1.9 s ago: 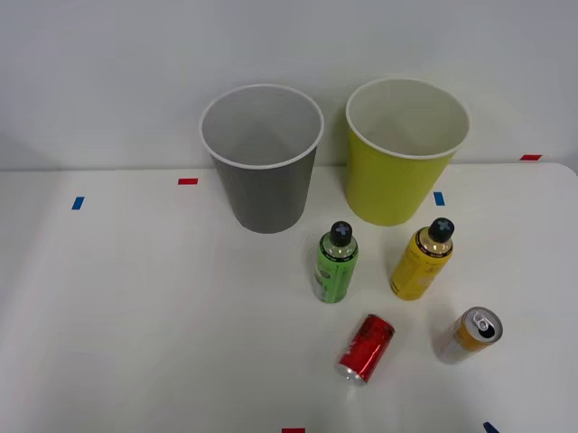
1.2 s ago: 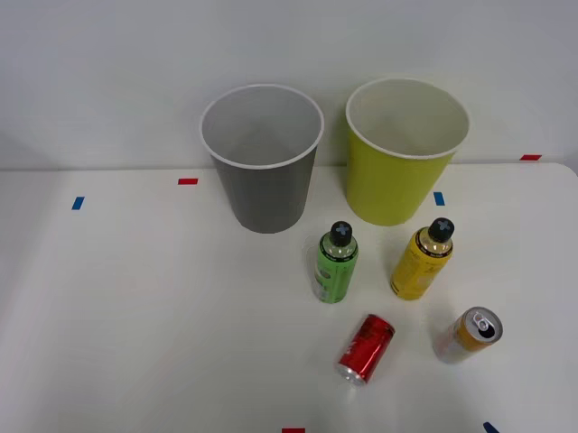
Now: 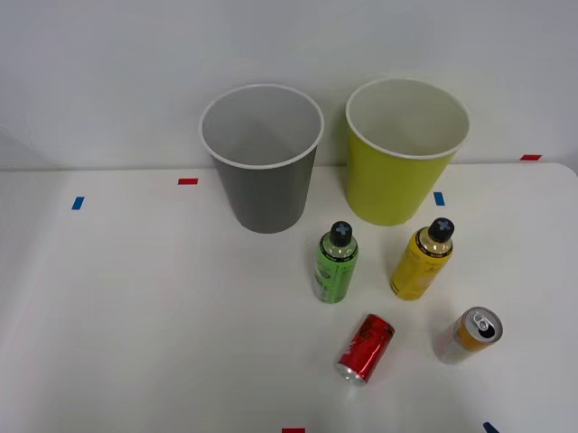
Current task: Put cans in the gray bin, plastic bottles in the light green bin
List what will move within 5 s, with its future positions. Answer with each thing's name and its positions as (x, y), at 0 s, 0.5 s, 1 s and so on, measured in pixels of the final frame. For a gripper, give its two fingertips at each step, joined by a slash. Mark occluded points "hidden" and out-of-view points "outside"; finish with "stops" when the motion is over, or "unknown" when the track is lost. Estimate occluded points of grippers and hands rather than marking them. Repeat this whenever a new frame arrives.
robot's right gripper: outside/(484, 429) outside/(484, 429) outside/(484, 429) outside/(485, 429) outside/(484, 429) outside/(484, 429) outside/(484, 429) outside/(484, 429) outside/(481, 431) (428, 423)/(474, 399) (453, 414)/(531, 392)

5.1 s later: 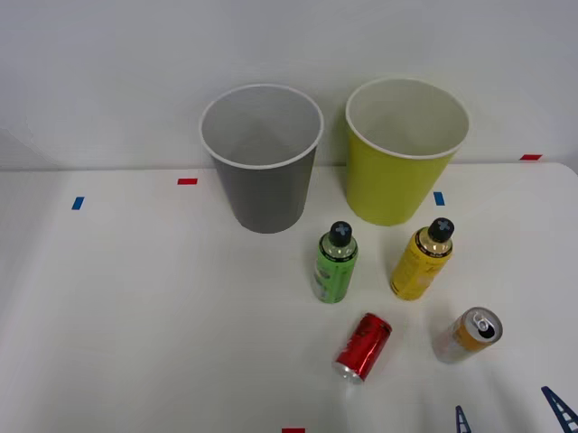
orange and white can: (469, 336) (469, 336) (469, 336) (469, 336) (469, 336) (469, 336) (469, 335) (472, 330) (486, 332) (499, 326) (504, 277)
robot's right gripper: (462, 412)/(542, 394) (461, 406)/(537, 392) (459, 390)/(532, 379) (442, 358)/(511, 348) (430, 324)/(496, 318) (425, 309)/(490, 304) (436, 306)/(483, 302) (464, 306)/(466, 306) (471, 307)/(472, 307) (497, 311)/(499, 311) (509, 254)/(510, 254)

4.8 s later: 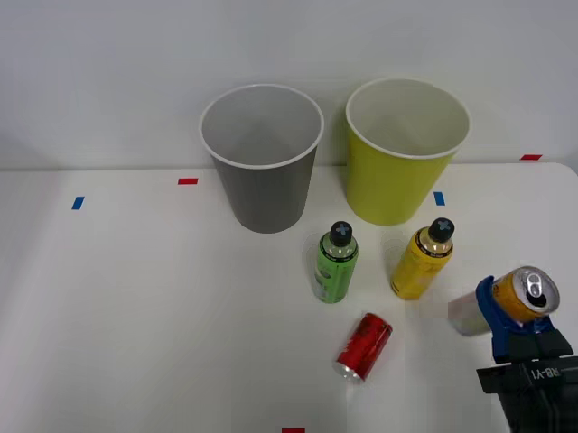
orange and white can: (504, 301) (503, 241) (436, 161) (349, 101) (289, 64) (265, 64) (257, 93) hidden hidden hidden hidden
robot's right gripper: (500, 283)/(502, 283) (513, 218)/(514, 218) (447, 133)/(448, 133) (352, 78)/(353, 78) (281, 33)/(282, 33) (253, 41)/(254, 41) (241, 45)/(253, 42) (210, 47)/(270, 39) (209, 43)/(272, 33) (269, 37)/(335, 31) (400, 107)/(464, 99)

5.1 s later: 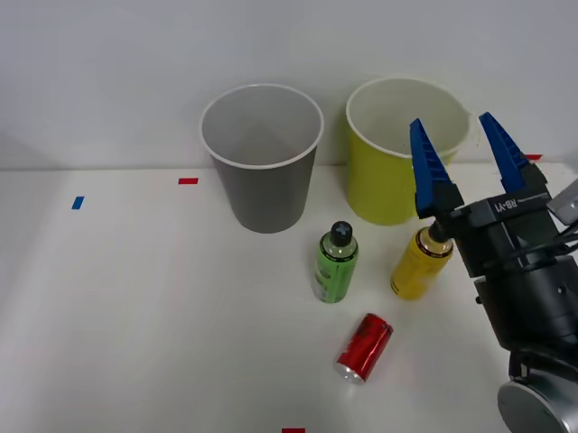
robot's right gripper: (413, 117)/(477, 110) (476, 173)/(545, 172) (500, 216)/outside (505, 278)/outside (485, 345)/(565, 341) (461, 378)/(534, 373) (432, 393)/(502, 376) (409, 391)/(473, 369) (414, 393)/(478, 374) (417, 395)/(482, 378) (421, 396)/(486, 380)

